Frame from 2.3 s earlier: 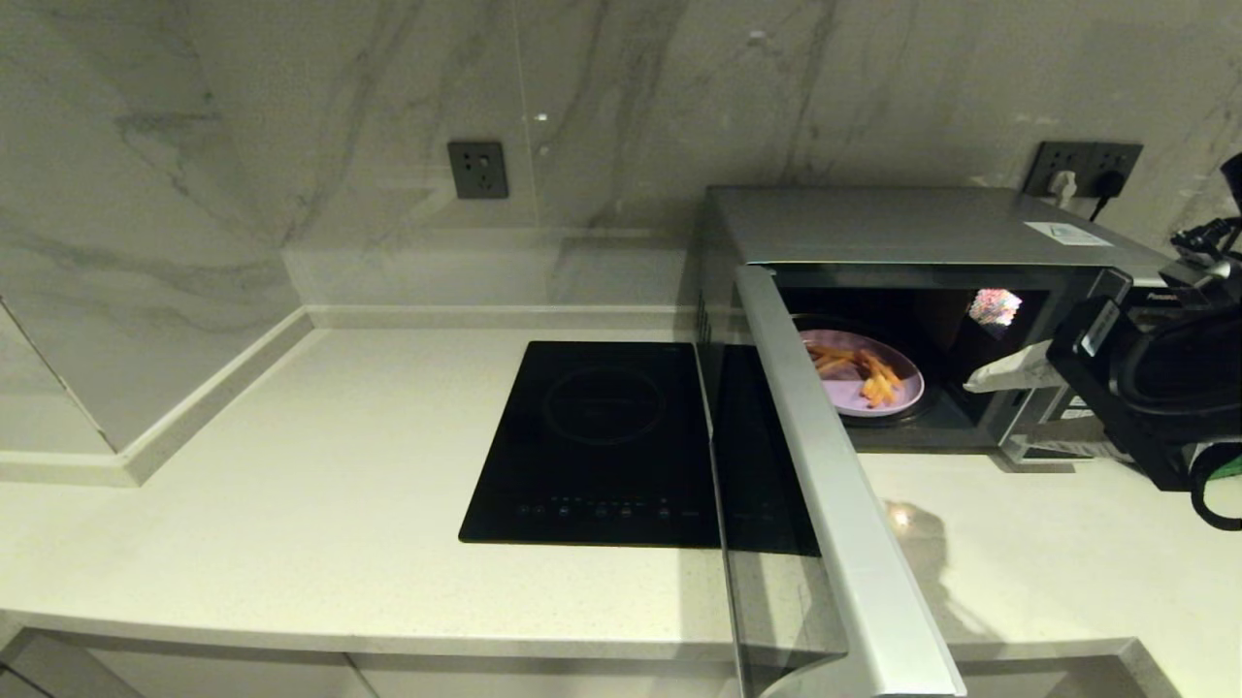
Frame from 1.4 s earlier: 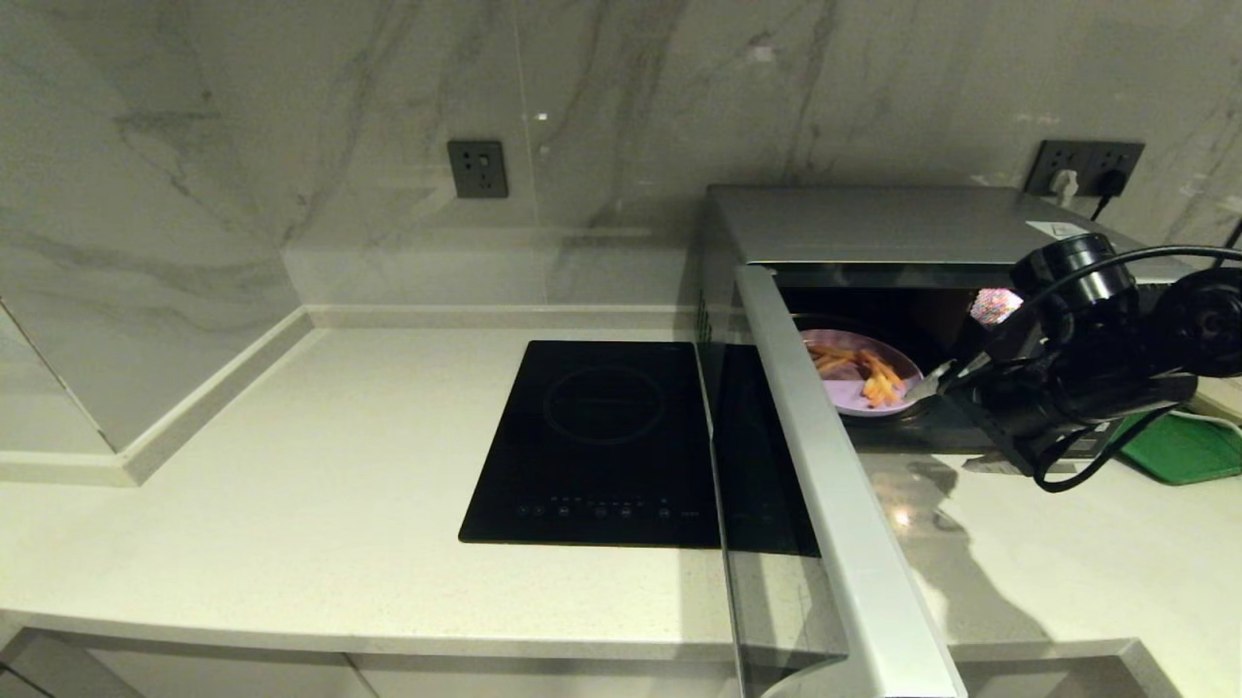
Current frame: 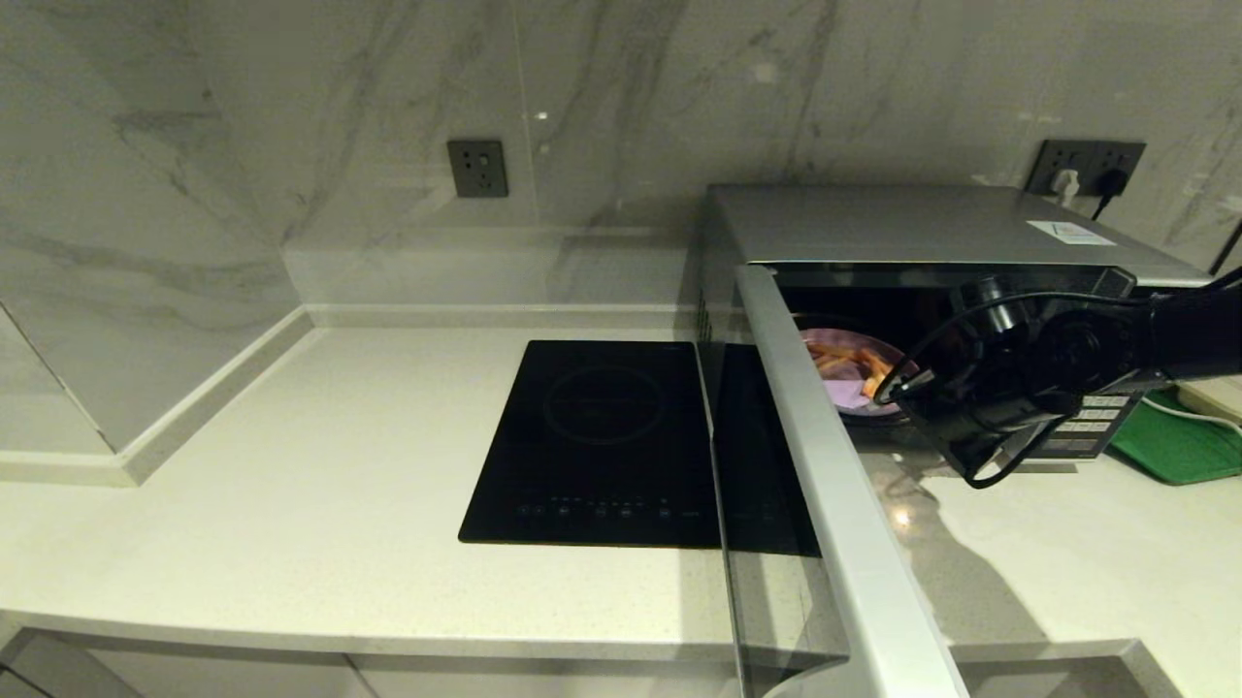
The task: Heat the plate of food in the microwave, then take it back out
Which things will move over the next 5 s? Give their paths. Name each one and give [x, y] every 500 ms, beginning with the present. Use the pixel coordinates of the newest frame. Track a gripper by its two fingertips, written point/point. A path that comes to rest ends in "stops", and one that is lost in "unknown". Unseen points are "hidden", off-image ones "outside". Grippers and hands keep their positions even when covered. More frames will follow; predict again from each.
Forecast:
robot's right gripper: [879, 408]/[932, 467] [878, 406]/[929, 467] [878, 396]/[926, 458] [874, 403]/[922, 464] [873, 409]/[921, 470] [876, 419]/[927, 480] [876, 405]/[926, 467] [875, 409]/[926, 470] [880, 419]/[919, 466] [900, 430]/[901, 431] [900, 412]/[901, 413]

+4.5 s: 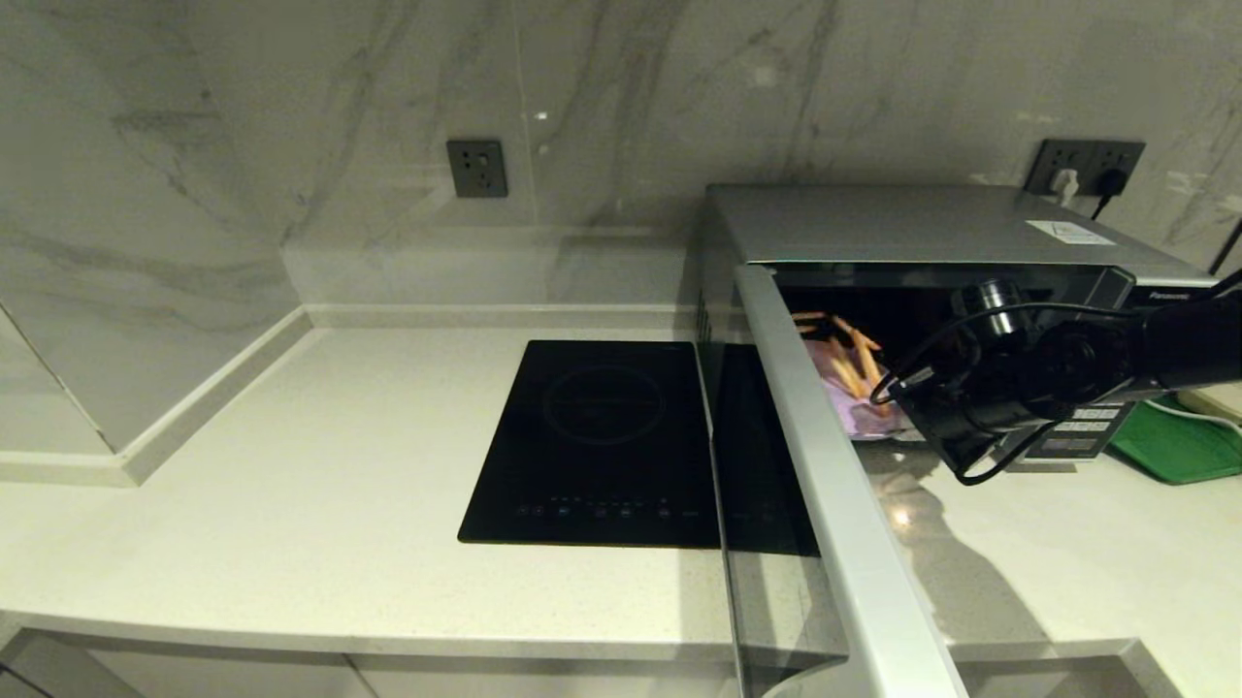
purple plate of fries: [850, 390] [852, 376] [860, 380] [929, 416] [997, 453] [1067, 490] [1150, 533] [1233, 577] [1239, 582] stops
robot's right gripper: [900, 428]/[901, 429] [900, 411]/[901, 413] [912, 418]/[913, 419] [948, 442]/[950, 444] [1022, 480]/[1024, 482] [1189, 555]/[1191, 557] outside outside outside outside outside

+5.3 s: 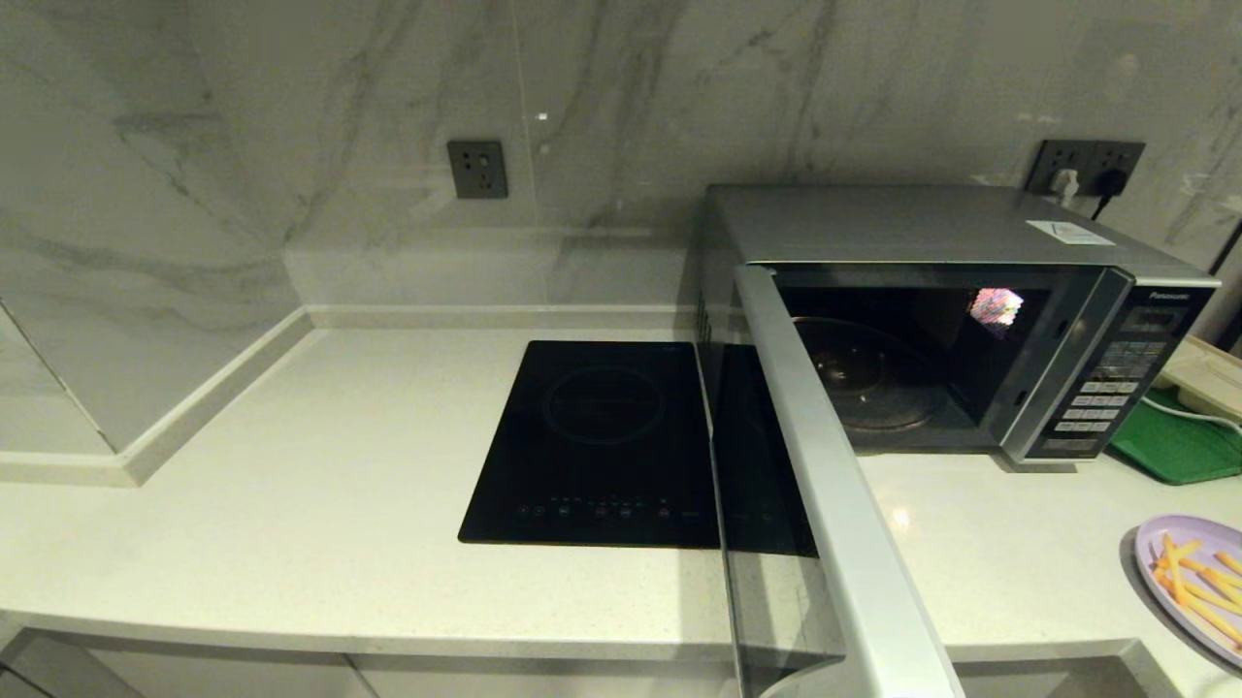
silver-framed glass microwave door: [782, 498] [782, 498] [782, 498] [782, 498] [782, 498] [782, 498] [782, 498] [832, 496] [909, 452] [929, 384] [942, 395]
robot's right gripper: outside outside outside outside [1130, 402]/[1134, 404] [881, 391]/[885, 392] [790, 451]/[794, 451] [820, 465]/[823, 465] [1044, 411]/[1048, 412] outside [1216, 371]/[1220, 373]

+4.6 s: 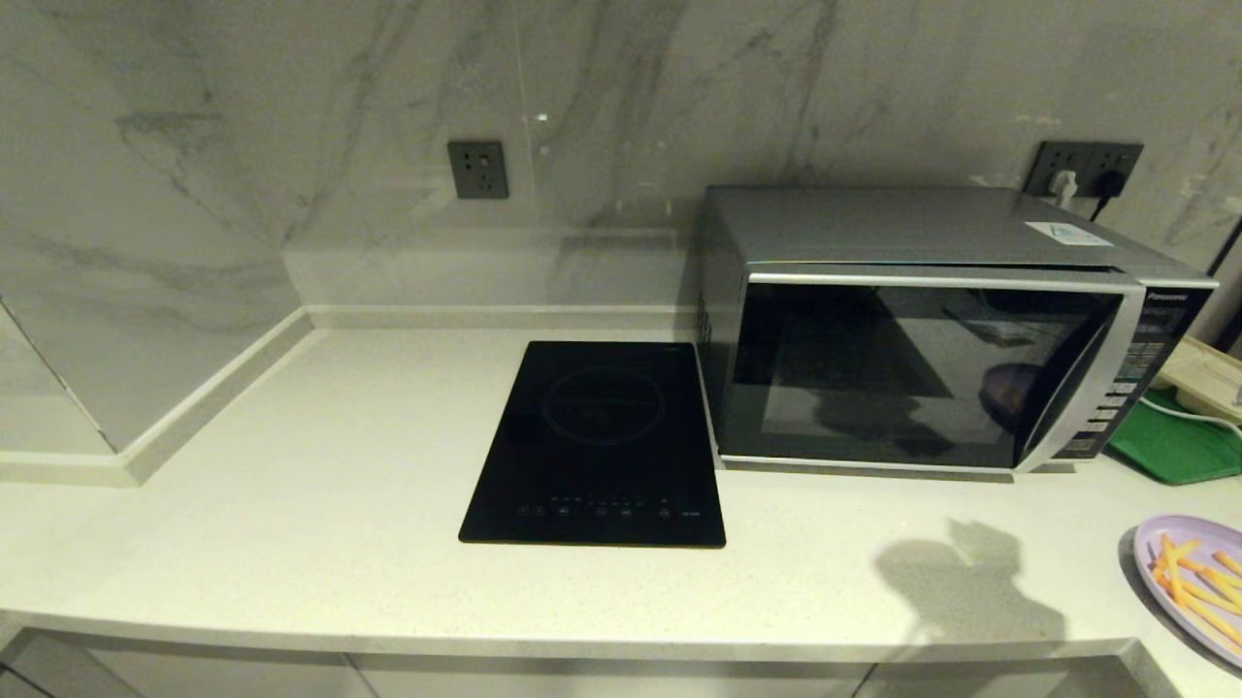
silver-framed glass microwave door: [926, 370] [944, 398] [935, 380] [932, 377] [925, 369] stops
robot's right gripper: outside [1199, 368]/[1202, 370] [1153, 347]/[1156, 348] [1122, 334]/[1125, 335] [1093, 308]/[1095, 309] [1089, 305]/[1091, 307] [1210, 328]/[1213, 330] outside outside outside outside

